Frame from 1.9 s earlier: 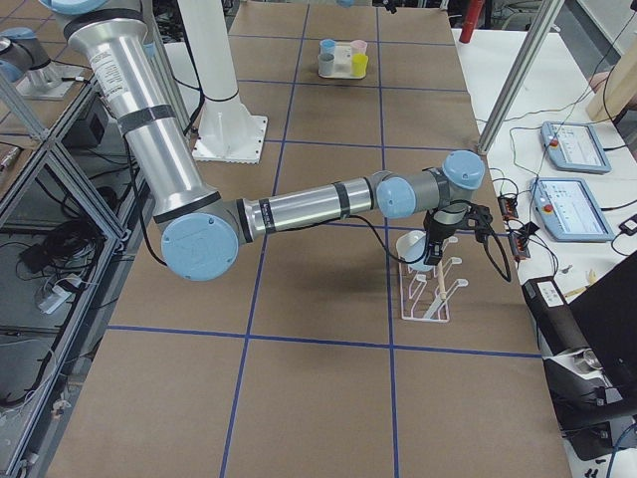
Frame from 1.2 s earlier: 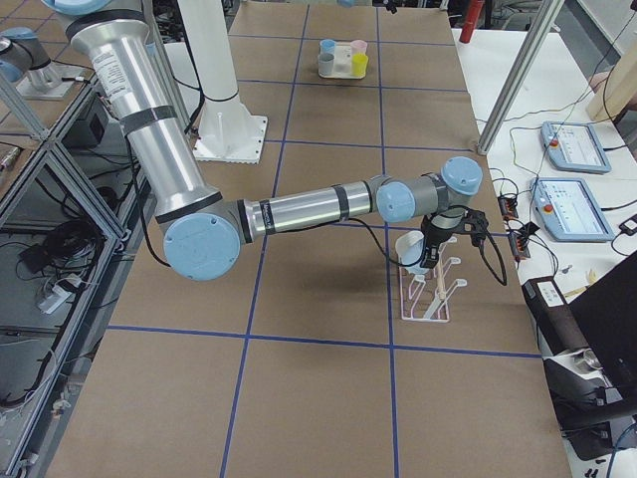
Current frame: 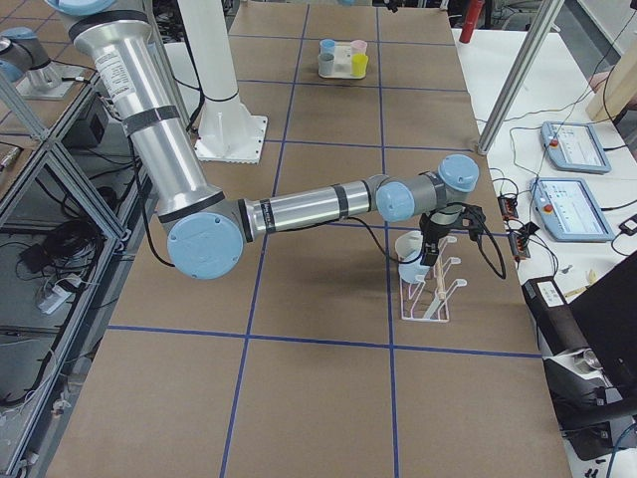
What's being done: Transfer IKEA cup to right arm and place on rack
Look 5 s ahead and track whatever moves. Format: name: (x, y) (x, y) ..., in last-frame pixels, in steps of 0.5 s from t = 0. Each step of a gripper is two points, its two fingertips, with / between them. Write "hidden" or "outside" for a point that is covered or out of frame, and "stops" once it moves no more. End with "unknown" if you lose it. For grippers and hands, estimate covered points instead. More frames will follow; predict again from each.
blue cup: (327, 48) (327, 48) (327, 48) (327, 48) (327, 48) (327, 48) (330, 45) (335, 38) (347, 34) (361, 30) (354, 37)
robot's left gripper: (396, 10)/(391, 8) (398, 4)/(391, 8) (379, 14)/(374, 21) (360, 23)/(356, 29) (348, 24)/(342, 32) (334, 37)/(328, 43) (330, 43)/(326, 48) (333, 38)/(333, 38) (350, 15)/(350, 15) (361, 26)/(361, 26) (351, 48)/(351, 48)
robot's right gripper: (424, 235)/(423, 263) (416, 199)/(412, 225) (389, 170)/(383, 194) (382, 166)/(377, 189) (381, 167)/(375, 190) (381, 167)/(375, 190) (381, 168)/(376, 191) (382, 169)/(376, 192) (381, 166)/(376, 189) (371, 147)/(365, 170) (360, 110)/(351, 135)

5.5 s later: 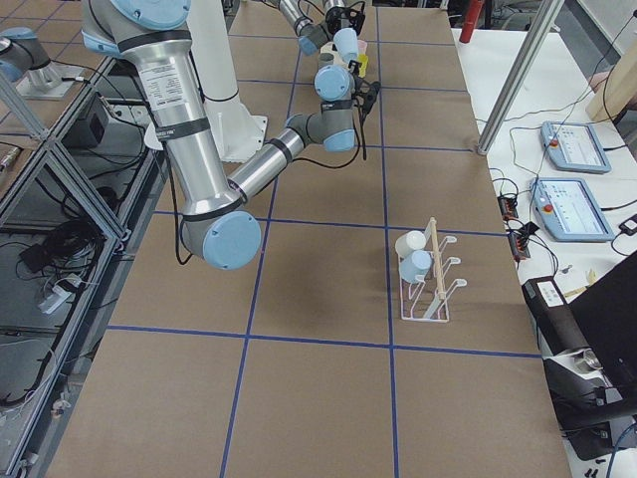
blue cup: (346, 44) (341, 41) (336, 39) (332, 39) (329, 40) (325, 42) (324, 42) (323, 43) hidden hidden hidden
robot's left gripper: (344, 52)/(345, 51) (339, 47)/(339, 47) (332, 49)/(332, 48) (327, 49)/(328, 48) (323, 52)/(323, 51) (321, 53)/(321, 52) (319, 54)/(319, 54) (318, 56)/(320, 50) (325, 61)/(334, 37) (345, 59)/(351, 36) (354, 60)/(358, 37)
robot's right gripper: (356, 75)/(346, 103) (348, 53)/(336, 80) (339, 42)/(326, 67) (337, 41)/(325, 66) (335, 41)/(322, 65) (334, 40)/(320, 63) (333, 39)/(320, 62) (332, 41)/(322, 59) (336, 47)/(327, 64) (371, 98)/(364, 118) (410, 158)/(406, 180)

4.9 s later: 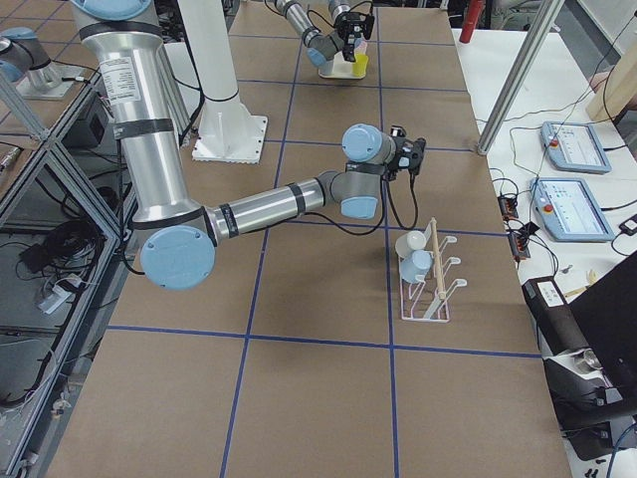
robot's right gripper: (405, 148)/(400, 170) (432, 212)/(434, 235) (424, 256)/(427, 279) (416, 266)/(418, 289) (422, 267)/(423, 290) (423, 267)/(424, 291) (425, 267)/(427, 291) (429, 263)/(431, 286) (427, 264)/(429, 287) (425, 264)/(427, 287) (422, 269)/(424, 292)

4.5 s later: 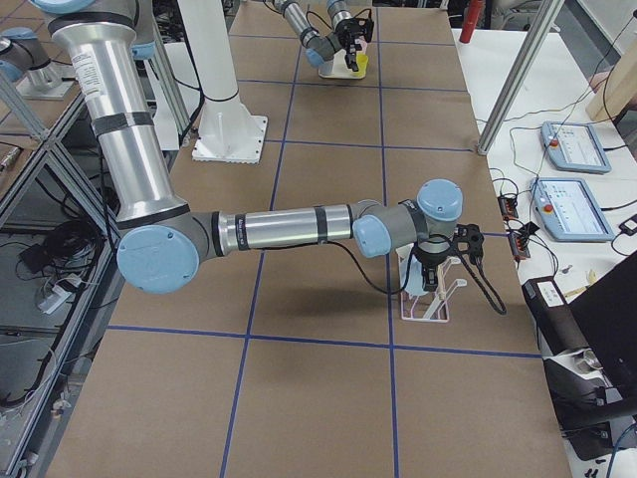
robot's left gripper: (356, 69)/(359, 49) (356, 68)/(359, 48) (356, 67)/(359, 48) (357, 67)/(359, 47) (369, 64)/(369, 47) (391, 49)/(387, 42) (407, 25)/(402, 28) (401, 28)/(396, 37) (387, 33)/(381, 42) (372, 33)/(366, 40) (369, 31)/(364, 40)
robot's right gripper: (425, 264)/(427, 286) (422, 269)/(424, 292) (419, 269)/(421, 291) (418, 268)/(420, 295) (420, 256)/(422, 286) (419, 221)/(417, 250) (402, 199)/(398, 226) (397, 196)/(393, 222) (394, 194)/(391, 221) stops

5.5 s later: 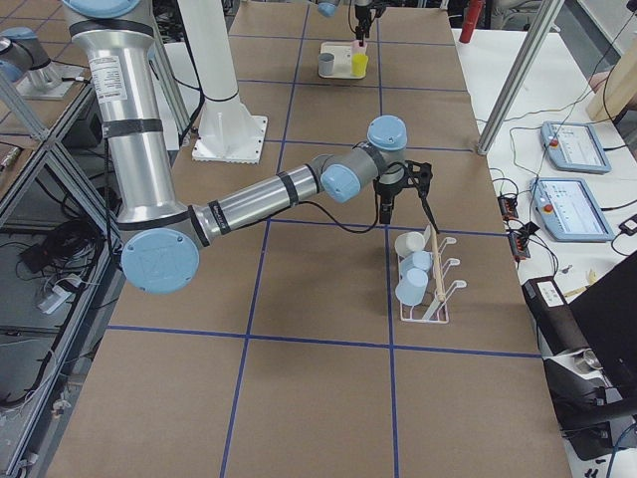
pink cup: (358, 49) (360, 45) (362, 41) (368, 23) (370, 29) (371, 33) hidden hidden (346, 43) (342, 31) (337, 32)
robot's left gripper: (366, 37)/(361, 44) (364, 42)/(361, 46) (365, 32)/(365, 33) (372, 13)/(372, 13) (377, 10)/(377, 10) (368, 35)/(368, 35) (355, 57)/(355, 57) (350, 62)/(350, 61) (347, 56)/(347, 55) (341, 41)/(341, 40) (335, 39)/(335, 39)
robot's right gripper: (391, 195)/(387, 221) (391, 195)/(387, 222) (391, 194)/(387, 221) (389, 188)/(385, 214) (384, 165)/(379, 190) (387, 141)/(379, 166) (379, 107)/(369, 132) (371, 76)/(361, 104) (363, 50)/(351, 79) (347, 36)/(337, 65) (337, 27)/(328, 55)

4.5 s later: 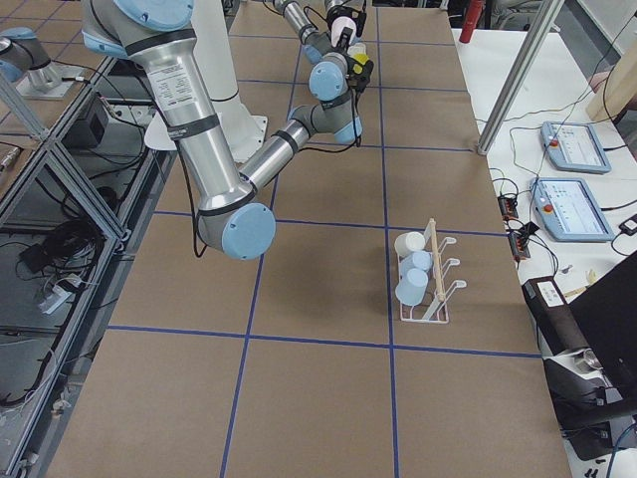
pink cup: (342, 31) (337, 32) (333, 33) (332, 34) (336, 40) (357, 60) (381, 85) (420, 128) (461, 164) (487, 197) (481, 212)
robot's left gripper: (341, 41)/(341, 40) (335, 39)/(335, 39) (329, 42)/(329, 41) (329, 44)/(329, 44) (328, 50)/(332, 37) (343, 56)/(349, 30) (362, 60)/(364, 38) (380, 59)/(379, 43) (393, 41)/(389, 32) (395, 33)/(390, 28) (394, 31)/(389, 26)
robot's right gripper: (347, 36)/(337, 65) (337, 27)/(328, 55) (334, 26)/(325, 53) (332, 28)/(325, 50) (332, 29)/(325, 49) (343, 39)/(337, 58) (375, 75)/(371, 96) (414, 116)/(412, 137) (458, 151)/(458, 171) (487, 184)/(490, 204) (472, 201)/(475, 222)

